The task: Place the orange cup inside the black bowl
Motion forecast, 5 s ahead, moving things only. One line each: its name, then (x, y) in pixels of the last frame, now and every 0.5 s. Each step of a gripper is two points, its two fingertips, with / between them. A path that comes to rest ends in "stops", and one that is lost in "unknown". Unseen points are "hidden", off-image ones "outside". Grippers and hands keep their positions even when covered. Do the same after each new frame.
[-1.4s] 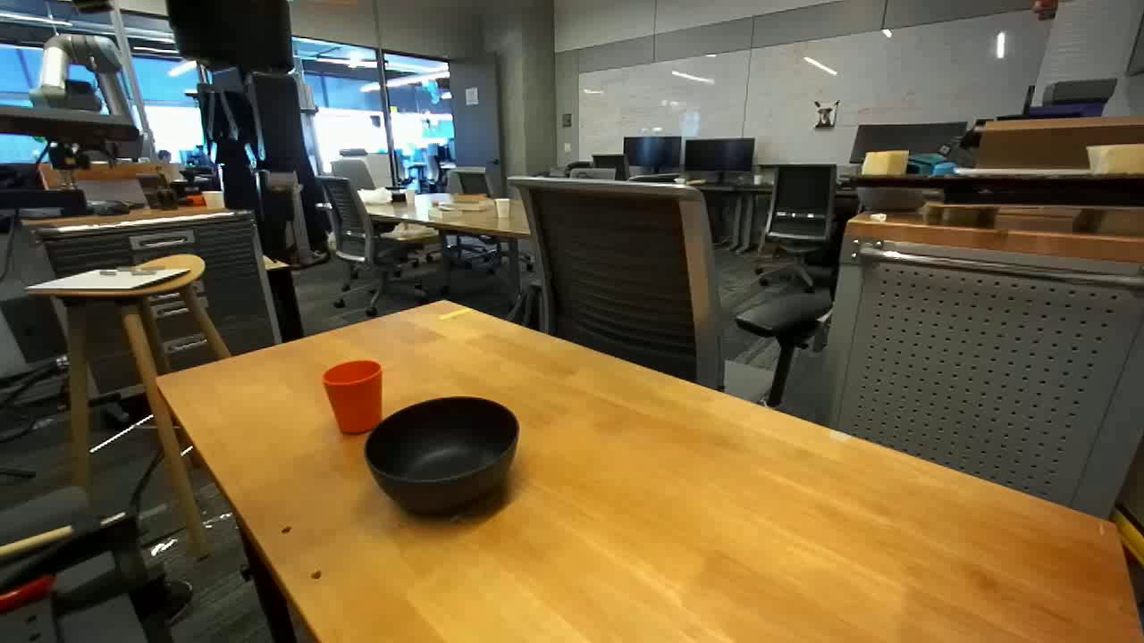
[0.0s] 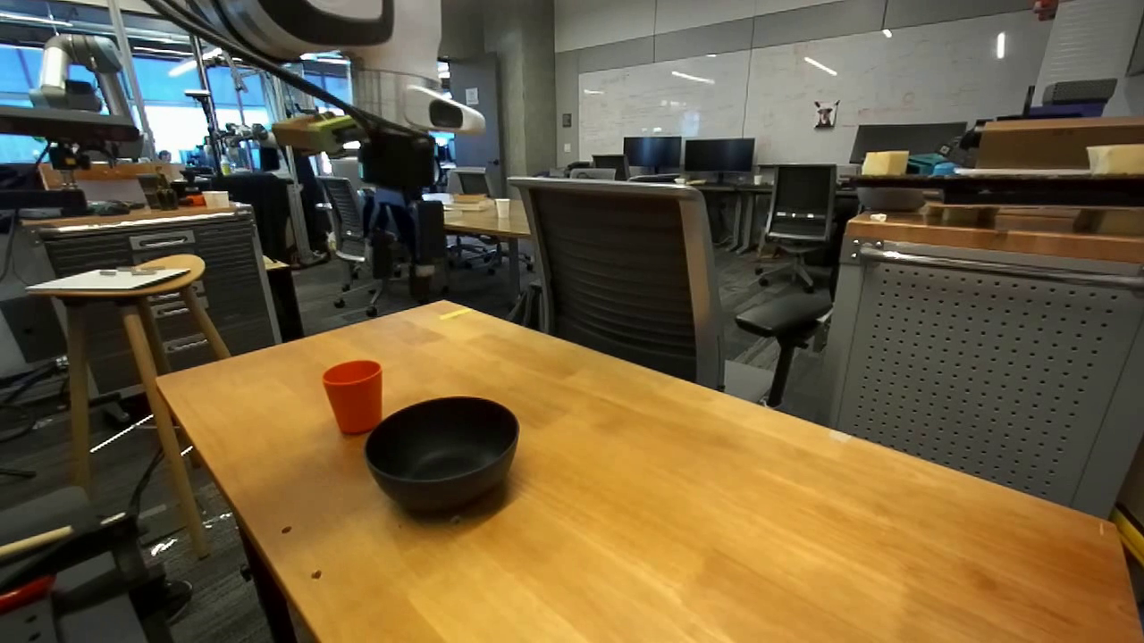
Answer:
orange cup: (354, 397) (354, 397) (354, 397) (354, 397) (354, 397) (354, 397) (354, 398) (379, 381) (409, 362) (427, 365) (438, 404)
gripper: (421, 298)/(386, 281) (429, 355)/(395, 334) (375, 327)/(344, 307) (376, 366)/(347, 350) (391, 379)/(361, 364) (382, 388)/(355, 371) (367, 406)/(347, 393) (364, 400)/(361, 398) (409, 365)/(407, 364) (433, 345)/(433, 344) (436, 403)/(436, 401)

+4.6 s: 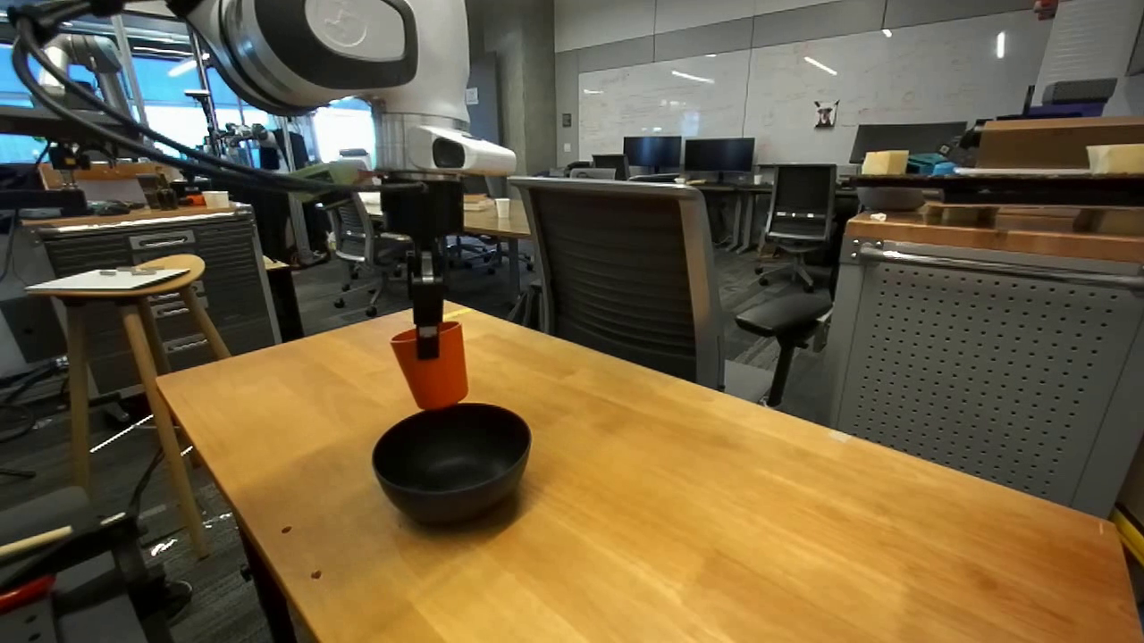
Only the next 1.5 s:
orange cup: (431, 366) (441, 413) (454, 448) (444, 448)
gripper: (431, 357)/(430, 355) (439, 411)/(439, 408) (445, 433)/(444, 412) (441, 404)/(431, 367)

